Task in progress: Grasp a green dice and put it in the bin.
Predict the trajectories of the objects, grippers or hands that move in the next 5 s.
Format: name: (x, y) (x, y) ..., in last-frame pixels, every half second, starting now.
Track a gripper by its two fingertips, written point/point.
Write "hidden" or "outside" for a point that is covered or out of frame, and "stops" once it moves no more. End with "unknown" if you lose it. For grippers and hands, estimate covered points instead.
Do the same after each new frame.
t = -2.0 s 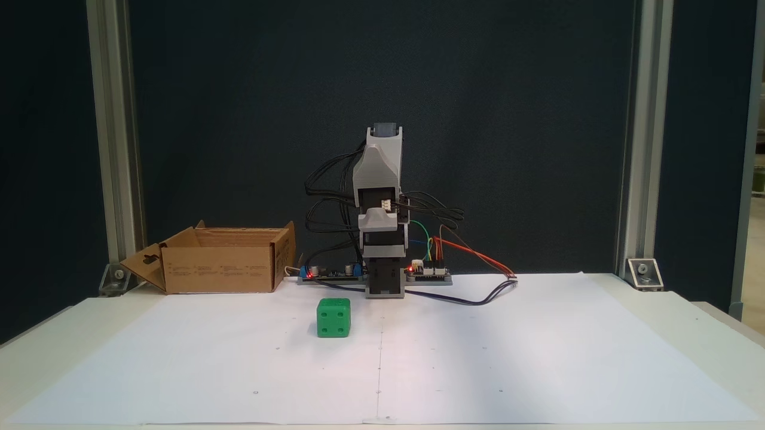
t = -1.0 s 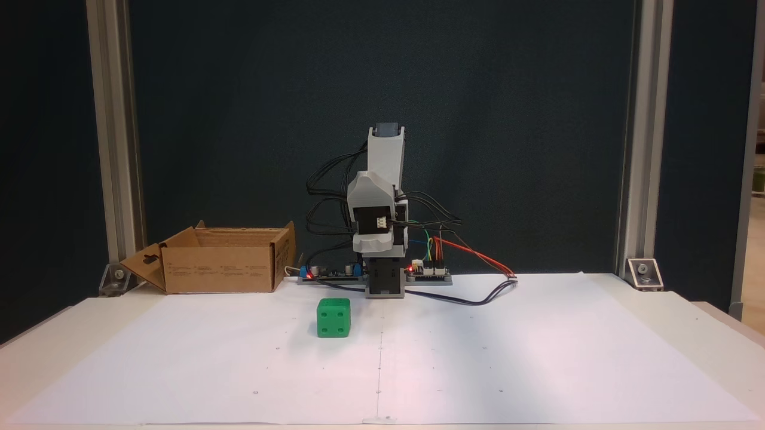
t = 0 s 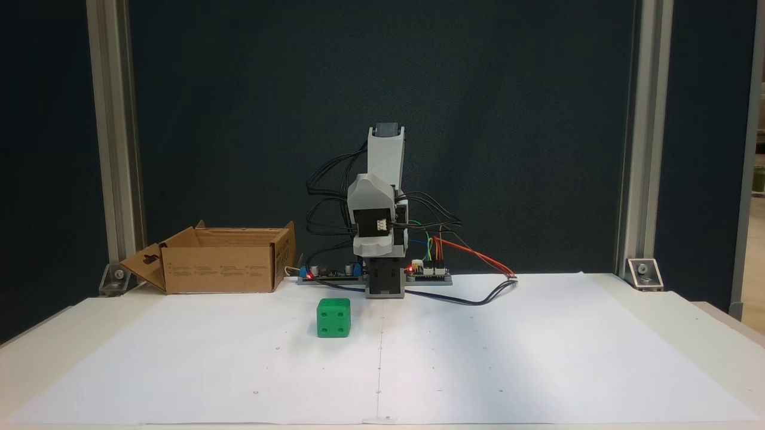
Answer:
grey robot gripper: (365, 177)/(368, 244) (371, 176)/(373, 245) (371, 227)/(374, 294) (361, 224)/(368, 274) (361, 216)/(372, 237) (350, 226)/(364, 226) (330, 227)/(345, 226) (329, 253)/(343, 247) (328, 278)/(341, 269) (329, 302)/(340, 289) (334, 317)/(342, 303)

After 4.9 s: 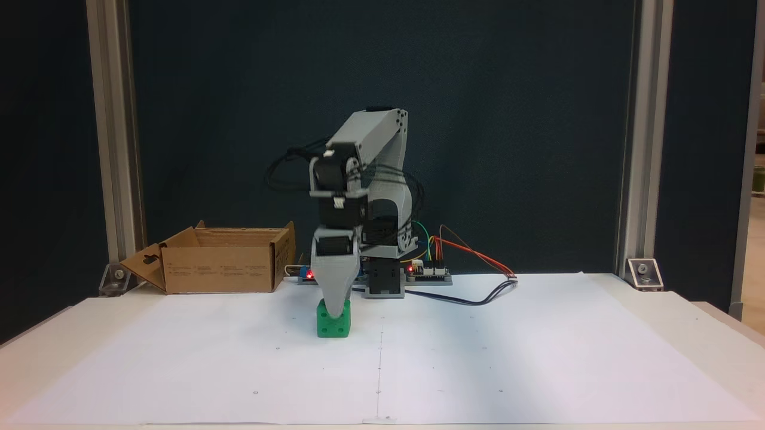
green dice: (333, 318) (333, 318) (333, 318) (333, 318) (335, 303) (325, 233) (274, 163) (243, 184) hidden hidden hidden
grey robot gripper: (335, 317)/(342, 302) (331, 321)/(341, 308) (330, 334)/(339, 319) (327, 338)/(338, 321) (328, 323)/(339, 308) (313, 249)/(333, 241) (249, 171)/(285, 180) (221, 192)/(257, 198) (198, 206)/(240, 215) (175, 214)/(223, 228) (188, 149)/(241, 188)

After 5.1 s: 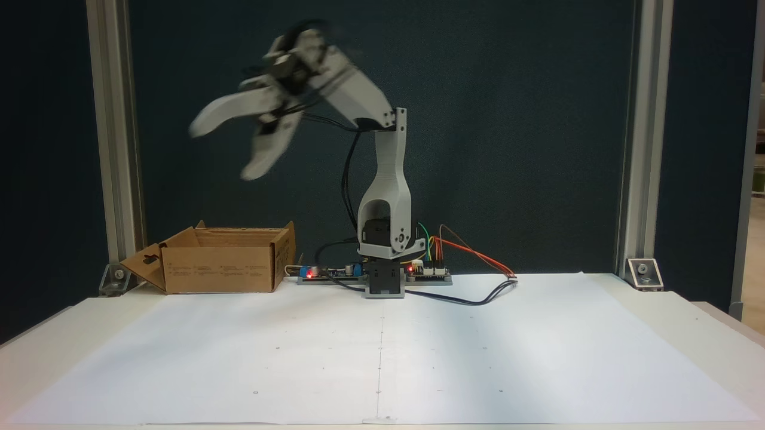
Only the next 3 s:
grey robot gripper: (192, 133)/(246, 178) (360, 225)/(372, 246) (374, 182)/(381, 248) (377, 197)/(381, 270) (377, 186)/(381, 256) (378, 150)/(381, 218) (378, 147)/(381, 216)

